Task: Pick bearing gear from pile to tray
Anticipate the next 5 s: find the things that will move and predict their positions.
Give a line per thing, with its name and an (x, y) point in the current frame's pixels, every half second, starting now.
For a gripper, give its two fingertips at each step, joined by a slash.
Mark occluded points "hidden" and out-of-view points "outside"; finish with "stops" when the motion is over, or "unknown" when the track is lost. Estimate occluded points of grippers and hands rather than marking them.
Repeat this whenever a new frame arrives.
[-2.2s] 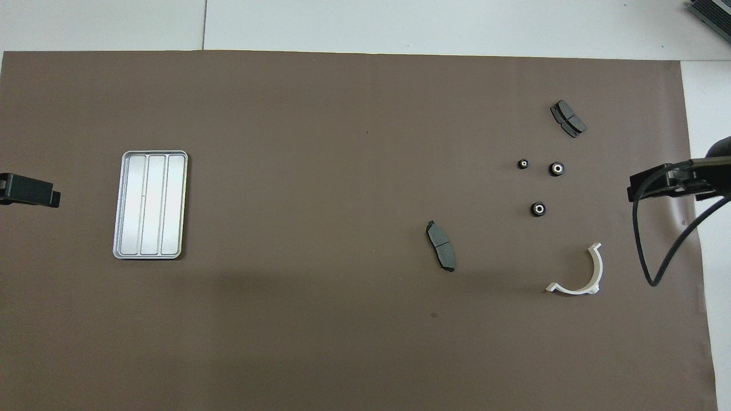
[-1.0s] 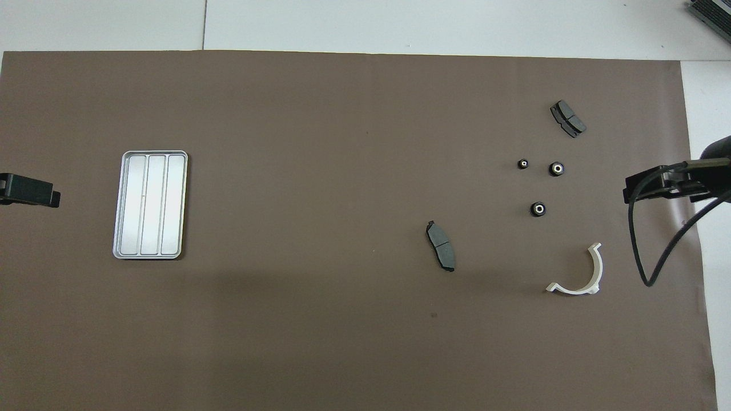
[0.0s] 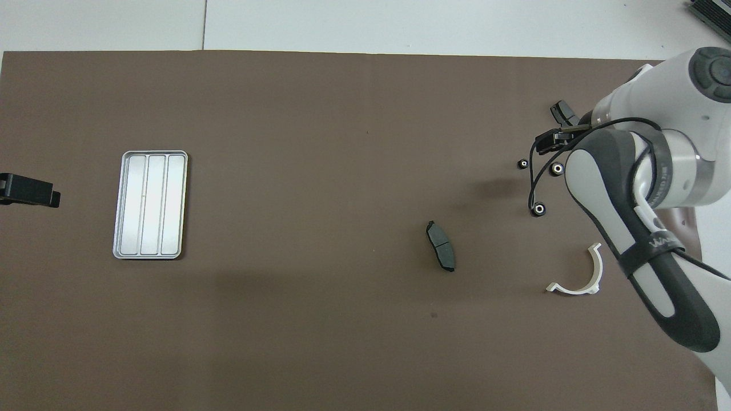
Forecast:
robot's right gripper: (584, 146)/(540, 149) (559, 160)/(519, 164) (551, 159)/(514, 162) (542, 160)/(514, 162) (537, 160)/(514, 162) (535, 160)/(512, 162) (535, 161)/(512, 163) (534, 161)/(514, 163) (528, 162)/(519, 163) (520, 156)/(511, 157) (441, 161)/(431, 160)

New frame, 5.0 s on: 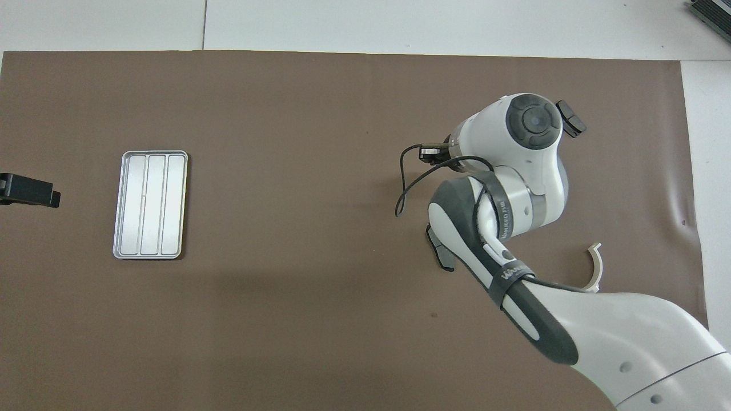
robot's left gripper: (47, 198)/outside (47, 198)/outside (47, 198)/outside (47, 198)/outside (47, 198)/outside (47, 198)/outside (47, 198)/outside (66, 198)/(2, 193) (68, 198)/(4, 193) (81, 201)/(17, 194) (85, 200)/(21, 191)
robot's right gripper: (445, 160)/(435, 159) (363, 193)/(353, 191) (332, 210)/(323, 208) (339, 216)/(315, 213) (381, 194)/(341, 187) (483, 159)/(439, 155) (556, 171)/(515, 177) (557, 201)/(519, 210) (566, 203)/(529, 211) (560, 204)/(528, 211) (557, 205)/(528, 211)

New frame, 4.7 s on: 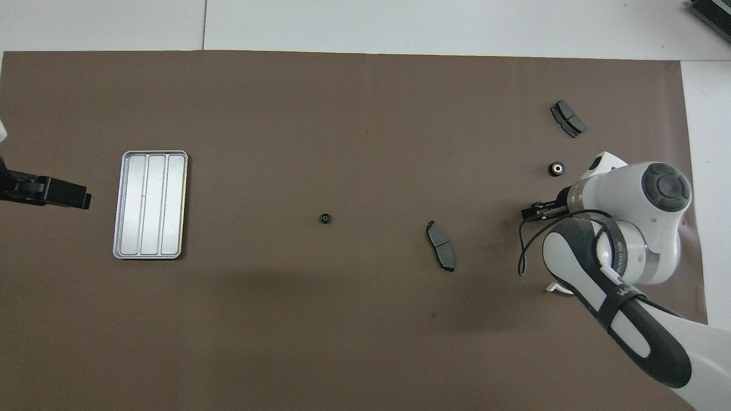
robot's left gripper: (83, 202)/(19, 195) (103, 196)/(39, 190) (208, 195)/(149, 195) (290, 182)/(236, 186) (336, 176)/(287, 183) (344, 182)/(302, 190) (345, 200)/(305, 207) (347, 208)/(309, 215) (342, 211)/(313, 217) (336, 213)/(317, 216) (331, 214)/(321, 215)
robot's right gripper: (559, 204)/(528, 211) (557, 205)/(529, 211) (555, 203)/(529, 209) (554, 204)/(528, 209) (551, 205)/(530, 209) (547, 205)/(533, 208) (549, 195)/(535, 198) stops

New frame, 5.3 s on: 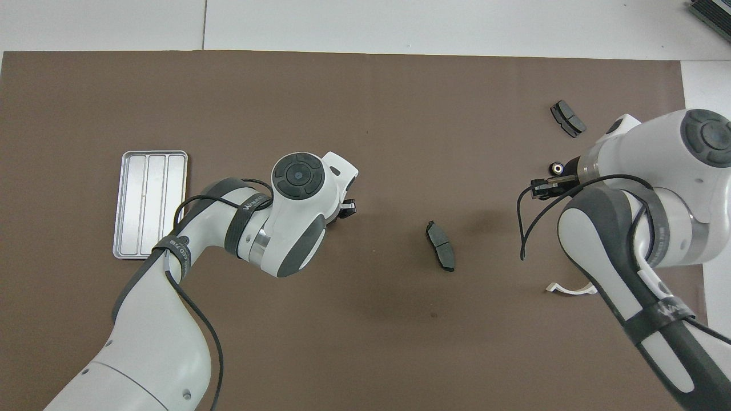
robot's left gripper: (330, 211)/(319, 213) (267, 189)/(256, 190) (169, 192)/(159, 191) (156, 205)/(146, 203) (158, 215)/(147, 213) (165, 215)/(140, 210) (206, 203)/(183, 202) (275, 207)/(251, 210) (336, 214)/(307, 220) (349, 202)/(321, 208) (351, 204)/(325, 209)
robot's right gripper: (550, 190)/(534, 192) (496, 192)/(480, 191) (390, 214)/(375, 211) (358, 216)/(343, 213) (353, 219)/(335, 215) (369, 215)/(330, 208) (470, 162)/(428, 157) (544, 149)/(502, 157) (585, 155)/(546, 168) (576, 160)/(541, 172) (580, 161)/(545, 173)

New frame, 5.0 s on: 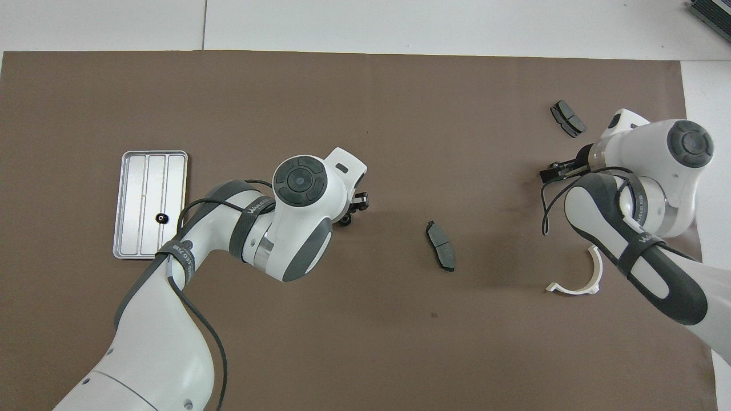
black bearing gear with silver hub: (344, 219) hidden hidden hidden hidden hidden hidden hidden (139, 208) (139, 208) hidden
robot's left gripper: (351, 204)/(325, 209) (356, 209)/(331, 213) (355, 214)/(332, 218) (351, 215)/(336, 217) (328, 202)/(313, 204) (247, 181)/(232, 181) (148, 187)/(134, 183) (142, 206)/(128, 202) (145, 208)/(115, 197) (180, 192)/(147, 184) (237, 187)/(203, 187)
robot's right gripper: (580, 161)/(545, 173) (578, 162)/(545, 173) (574, 163)/(547, 171) (571, 163)/(549, 170) (565, 163)/(552, 168) (559, 162)/(546, 166) (526, 155)/(510, 157) (429, 178)/(413, 176) (358, 216)/(343, 212) (356, 216)/(342, 212) (368, 213)/(337, 207)

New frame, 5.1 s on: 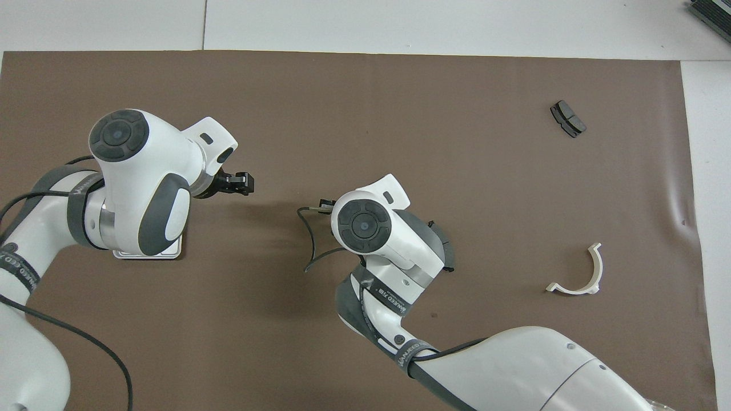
robot's left gripper: (243, 186)/(210, 188) (308, 191)/(276, 197) (350, 199)/(321, 204) (350, 198)/(322, 202) (351, 207)/(326, 210) (355, 213)/(330, 216) (353, 215)/(336, 217) (349, 209)/(334, 211) (290, 178)/(275, 180) (189, 179)/(174, 177) (172, 185)/(157, 183)
robot's right gripper: (372, 210)/(338, 203) (463, 156)/(419, 148) (511, 145)/(464, 138) (546, 145)/(496, 135) (622, 161)/(564, 153) (710, 191)/(646, 184) (726, 203)/(661, 197) (715, 201)/(651, 196) stops

